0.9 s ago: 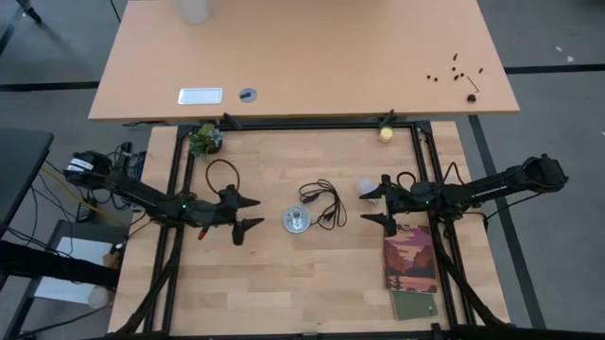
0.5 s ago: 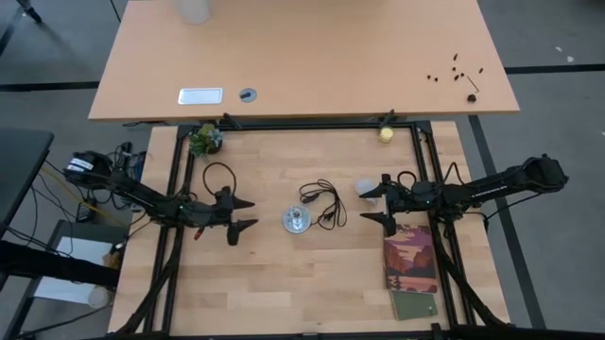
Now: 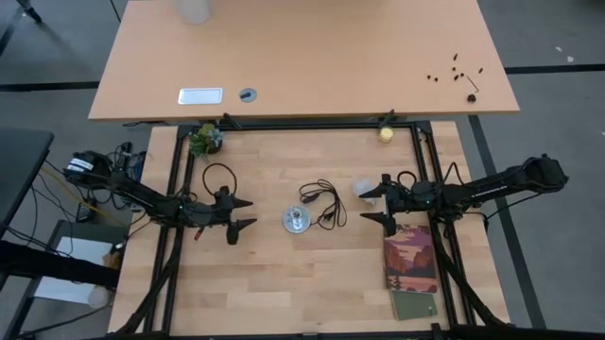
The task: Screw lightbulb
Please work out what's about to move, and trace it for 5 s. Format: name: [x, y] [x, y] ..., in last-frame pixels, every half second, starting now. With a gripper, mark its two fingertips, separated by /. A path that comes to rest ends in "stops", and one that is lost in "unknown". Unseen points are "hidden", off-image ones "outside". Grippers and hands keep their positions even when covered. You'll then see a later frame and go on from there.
robot's left gripper: [253, 205]/[257, 220] [252, 204]/[255, 219] [249, 199]/[252, 214] [241, 195]/[243, 209] [239, 193]/[240, 207] [236, 189]/[236, 204] [235, 189]/[236, 203] [235, 189]/[235, 202] [236, 209]/[230, 227] [235, 222]/[225, 240] [235, 221]/[226, 239]
robot's right gripper: [360, 214]/[359, 196] [361, 214]/[361, 196] [369, 210]/[367, 192] [378, 196]/[378, 178] [377, 197]/[377, 179] [378, 204]/[376, 185] [380, 211]/[376, 193] [379, 208]/[376, 189] stops

